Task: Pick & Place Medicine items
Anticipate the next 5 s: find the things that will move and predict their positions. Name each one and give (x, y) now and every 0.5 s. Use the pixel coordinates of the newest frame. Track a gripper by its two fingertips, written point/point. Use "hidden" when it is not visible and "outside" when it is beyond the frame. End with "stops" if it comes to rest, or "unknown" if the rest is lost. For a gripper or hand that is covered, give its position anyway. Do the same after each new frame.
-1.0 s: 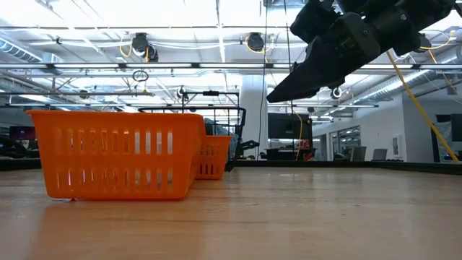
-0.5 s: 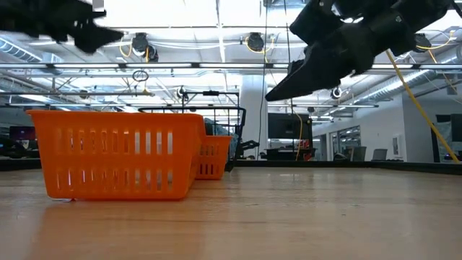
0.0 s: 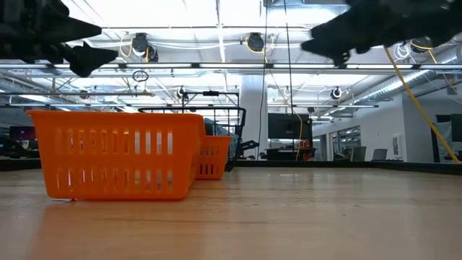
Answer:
robot's left gripper: (120, 53)/(102, 30) (123, 64)/(105, 41) (122, 74)/(104, 53) stops
robot's right gripper: (309, 36)/(303, 47) (351, 37)/(342, 49) (361, 71)/(352, 77) (363, 81)/(353, 87) stops

